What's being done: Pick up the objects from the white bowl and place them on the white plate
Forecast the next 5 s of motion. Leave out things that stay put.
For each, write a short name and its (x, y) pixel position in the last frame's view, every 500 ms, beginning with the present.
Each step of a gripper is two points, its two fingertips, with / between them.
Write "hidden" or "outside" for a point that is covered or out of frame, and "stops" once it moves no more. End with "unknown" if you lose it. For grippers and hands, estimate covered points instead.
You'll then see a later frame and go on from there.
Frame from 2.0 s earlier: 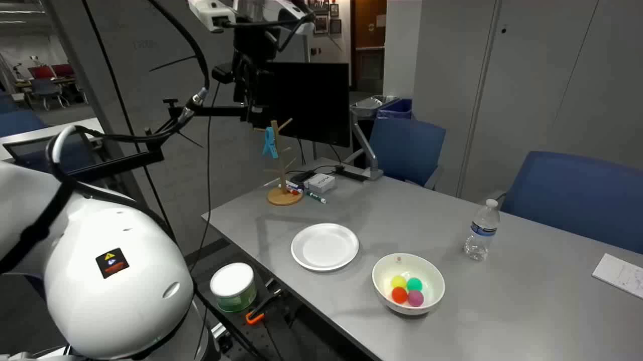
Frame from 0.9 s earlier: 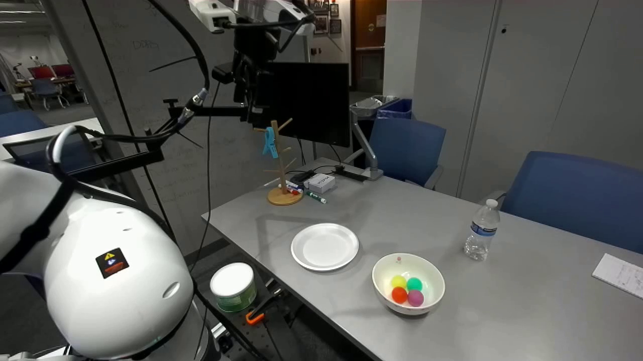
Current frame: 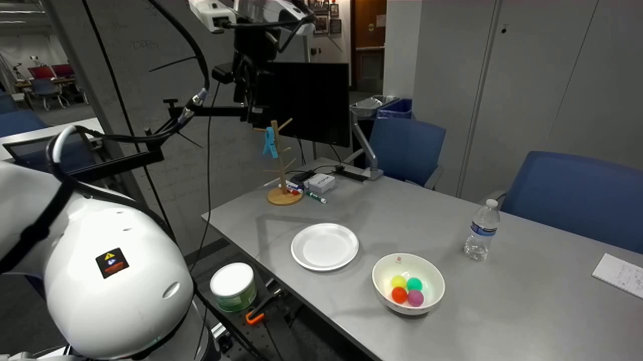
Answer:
gripper: (254, 122)/(241, 103) (254, 122)/(241, 103) (254, 122)/(241, 103) (254, 122)/(241, 103) (254, 122)/(241, 104) (262, 126)/(249, 110) (268, 128)/(256, 113) (268, 128)/(256, 113) (268, 125)/(257, 111) (311, 56)/(296, 49) (322, 46)/(307, 40)

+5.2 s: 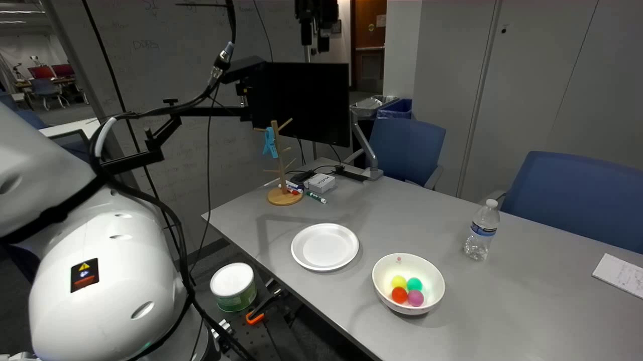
gripper: (326, 51)/(310, 45) (348, 125)/(336, 116) (341, 161)/(334, 149) (349, 168)/(341, 155) (375, 215)/(364, 199) (375, 227)/(365, 209) (379, 256)/(368, 236) (395, 264)/(379, 243) (398, 265)/(382, 244) (414, 281)/(396, 258) (418, 279)/(399, 257)

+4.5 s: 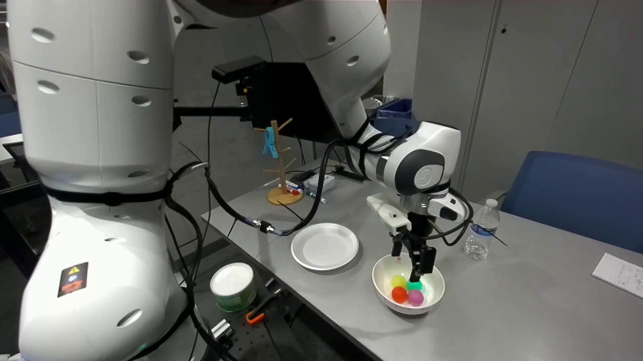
gripper: (413, 281)/(396, 257) (417, 279)/(398, 257) (424, 288)/(405, 266) (429, 298)/(409, 275) (431, 299)/(411, 276) (431, 295)/(411, 273) (429, 294)/(409, 273) (428, 295)/(409, 274) (419, 302)/(403, 281) (409, 301)/(403, 293) (412, 305)/(403, 293)

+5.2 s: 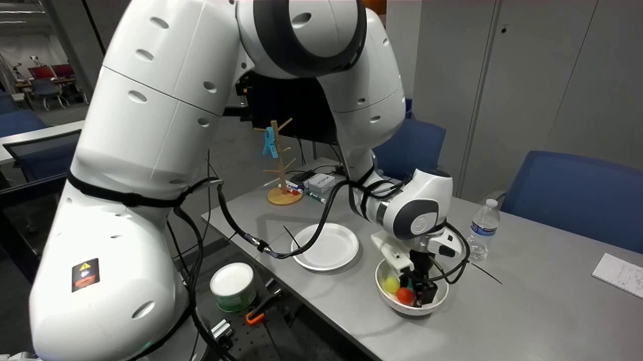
purple ball: (421, 298) (422, 299) (424, 300) (424, 300) (422, 298) (421, 296) (424, 297) (424, 292) (417, 269) (410, 246) (379, 231)
red ball: (405, 296) (407, 298) (408, 300) (408, 300) (408, 300) (409, 300) (413, 303) (415, 303) (418, 302) (421, 301) (424, 300)
yellow ball: (392, 286) (400, 286) (404, 288) (401, 289) (401, 289) (401, 289) (406, 291) stops
gripper: (415, 308)/(403, 291) (431, 309)/(412, 285) (433, 307)/(413, 284) (426, 310)/(411, 291) (424, 309)/(412, 294) (426, 309)/(413, 294) (430, 309)/(419, 295) (430, 308)/(421, 297) (429, 301)/(420, 290) (421, 260)/(411, 252) (386, 232)/(377, 225)

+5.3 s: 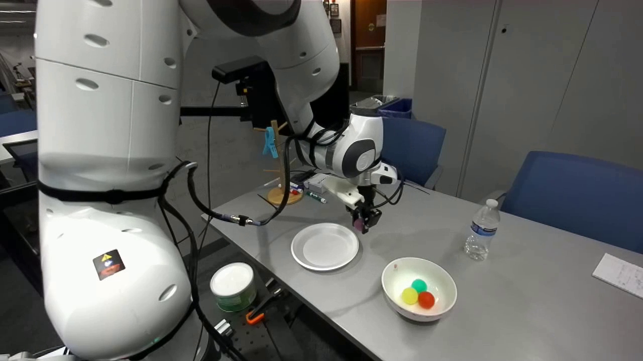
purple ball: (360, 225) (341, 234) (330, 246) stops
gripper: (365, 232)/(356, 225) (341, 241)/(333, 234) (344, 247)/(327, 233) (358, 245)/(340, 230) (390, 253)/(370, 236) (418, 272)/(396, 251) (431, 294)/(405, 270) (436, 291)/(409, 270) (437, 296)/(409, 276) (437, 300)/(411, 281) (430, 298)/(417, 289)

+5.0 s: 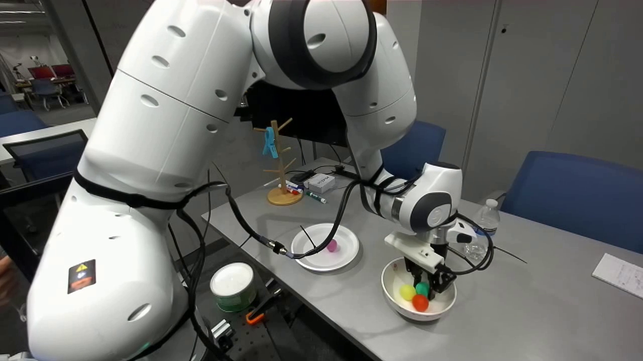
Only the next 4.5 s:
green ball: (422, 289) (425, 287) (426, 267) (410, 244) (378, 239) (349, 235) (339, 240) (340, 248) stops
gripper: (430, 298)/(417, 289) (432, 297)/(419, 288) (437, 276)/(425, 267) (418, 248)/(406, 242) (378, 239)/(368, 233) (355, 241)/(345, 234) (343, 243)/(333, 235) (354, 243)/(334, 229) (384, 245)/(362, 230) (415, 274)/(397, 251)

